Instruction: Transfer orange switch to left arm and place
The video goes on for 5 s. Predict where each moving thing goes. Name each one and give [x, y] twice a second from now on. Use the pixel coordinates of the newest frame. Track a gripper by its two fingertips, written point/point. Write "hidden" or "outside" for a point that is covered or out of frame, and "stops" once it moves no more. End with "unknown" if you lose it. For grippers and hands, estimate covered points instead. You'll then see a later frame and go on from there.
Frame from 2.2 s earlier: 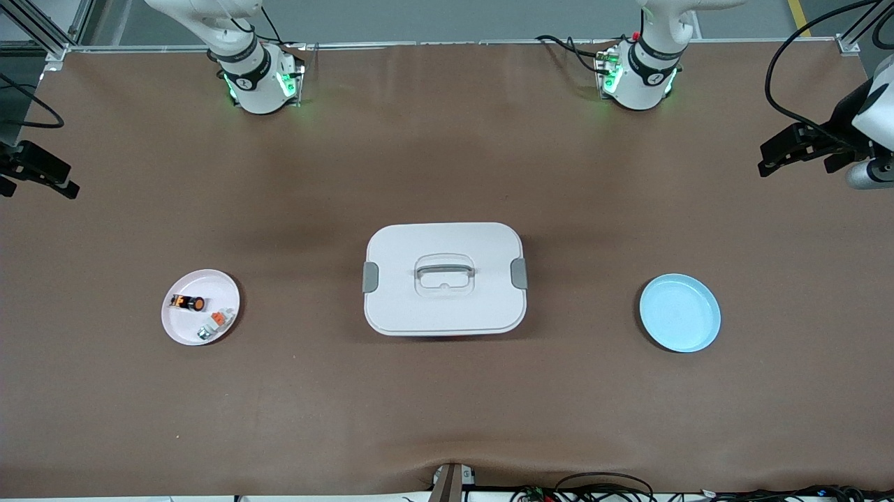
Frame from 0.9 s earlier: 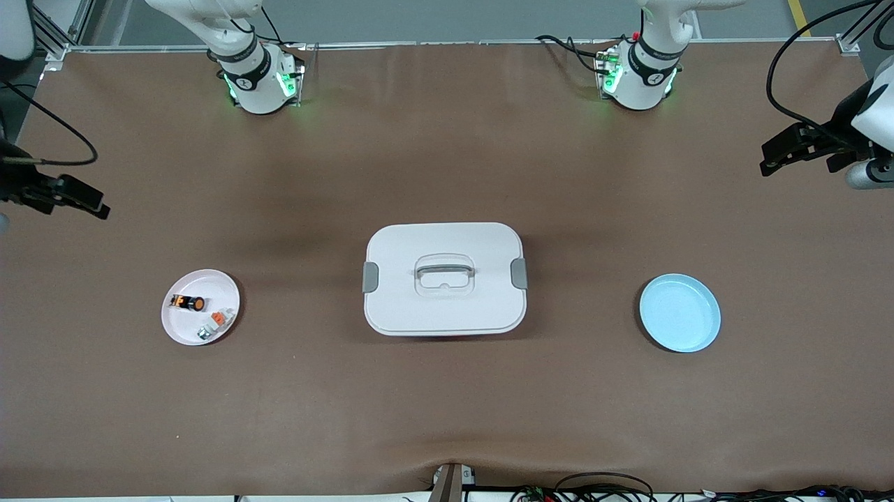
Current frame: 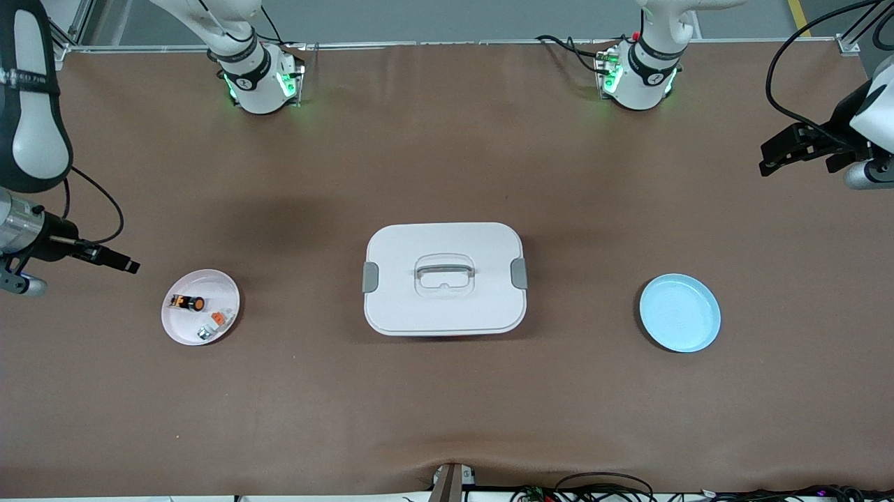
robot's right gripper: [101, 258]/[135, 269] [125, 283]/[155, 293] [139, 295]/[170, 304] [162, 301]/[192, 306] [167, 301]/[196, 305] [163, 300]/[192, 303] [167, 301]/[196, 304] [169, 301]/[198, 304] stops

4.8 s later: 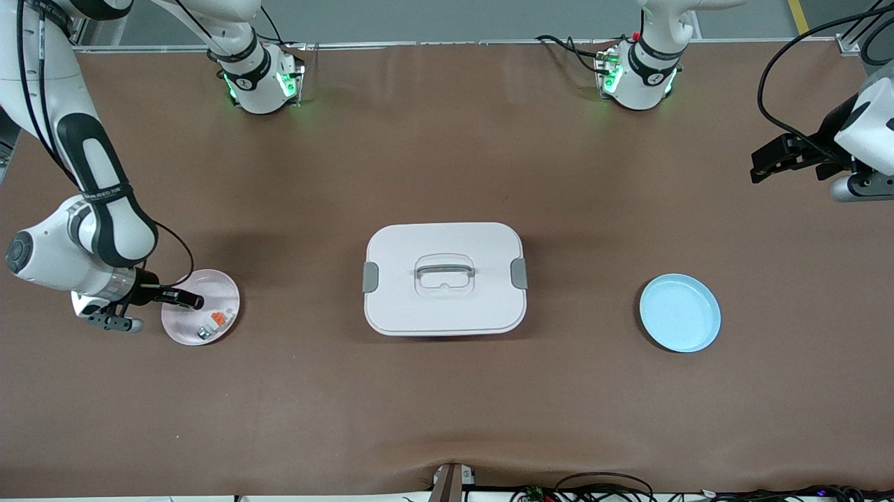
orange and black switch: [189, 301] [190, 301] [226, 293] [273, 279] [329, 260] [382, 247] [415, 239] [432, 232] [442, 229] [447, 236] [448, 239]
robot's left gripper: [755, 178]/[815, 175] [754, 179]/[814, 177] [755, 199]/[815, 197] [747, 218]/[805, 216] [736, 203]/[794, 203] [687, 188]/[744, 194] [618, 177]/[665, 193] [547, 219]/[585, 235] [513, 220]/[550, 242] [474, 216]/[510, 244] [459, 212]/[494, 240]
robot's right gripper: [178, 300]/[199, 304] [180, 298]/[200, 304] [216, 283]/[236, 297] [267, 266]/[281, 292] [327, 244]/[336, 277] [391, 229]/[393, 266] [418, 226]/[416, 264] [435, 217]/[431, 256] [444, 213]/[441, 252] [452, 222]/[448, 260] [453, 223]/[449, 262]

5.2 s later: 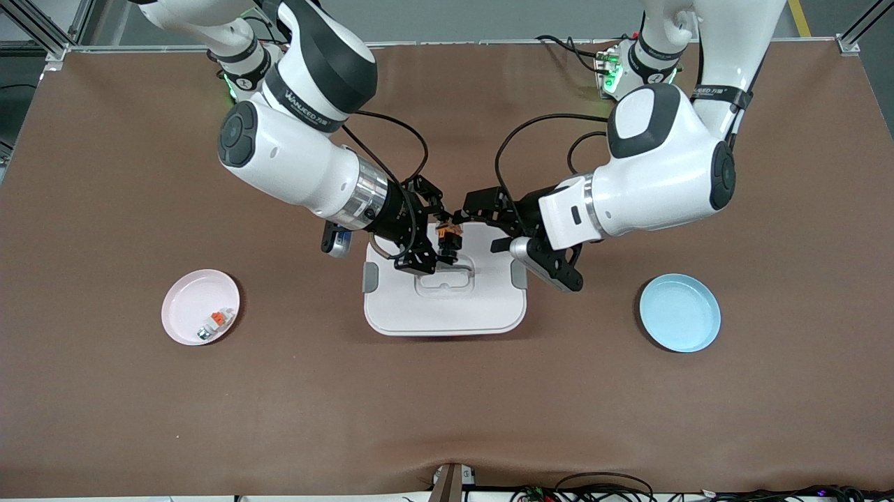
orange and black switch: [448, 240] [452, 242] [453, 243] [454, 243] [465, 242] [504, 236] [608, 225] [689, 234] [695, 260] [699, 285] [688, 301]
robot's left gripper: [456, 218]/[490, 245] [441, 224]/[477, 251] [438, 234]/[469, 257] [439, 241]/[456, 253] [442, 240]/[459, 253] [487, 228]/[505, 241] [611, 214]/[630, 224] [692, 230]/[715, 236] [695, 277]/[716, 282] [692, 285]/[711, 289] [682, 303]/[701, 307]
robot's right gripper: [453, 223]/[449, 262] [455, 227]/[451, 265] [458, 228]/[453, 266] [457, 229]/[453, 267] [458, 222]/[453, 270] [459, 219]/[454, 269] [423, 223]/[432, 269] [314, 231]/[345, 264] [191, 242]/[237, 254] [83, 238]/[139, 237] [56, 225]/[113, 224]

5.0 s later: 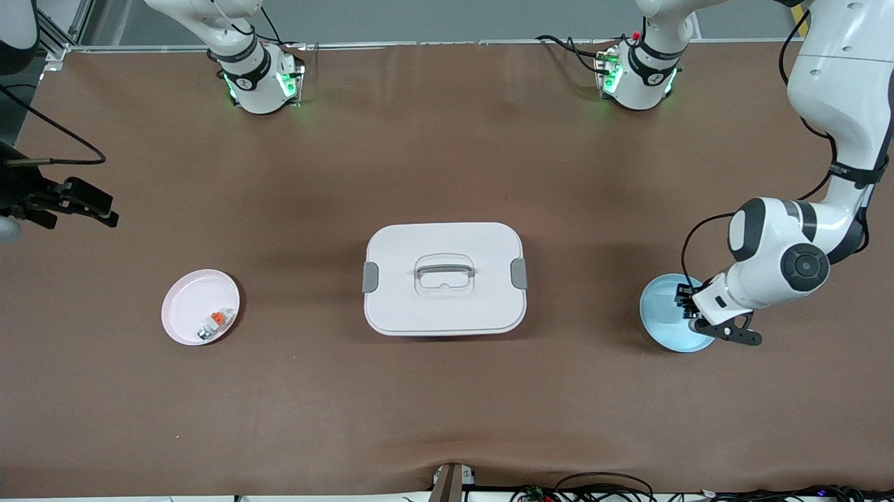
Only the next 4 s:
robot's left gripper: [681, 303]/[699, 308] [669, 306]/[694, 312] [688, 296]/[730, 306] [764, 247]/[823, 254] [809, 193]/[876, 195] [816, 161]/[879, 157] [788, 157]/[847, 152] [769, 158]/[828, 152] [756, 157]/[815, 151]
robot's right gripper: [57, 224]/[114, 222] [51, 211]/[109, 208] [51, 198]/[108, 196] [48, 196]/[105, 195] [42, 197]/[99, 199] stops

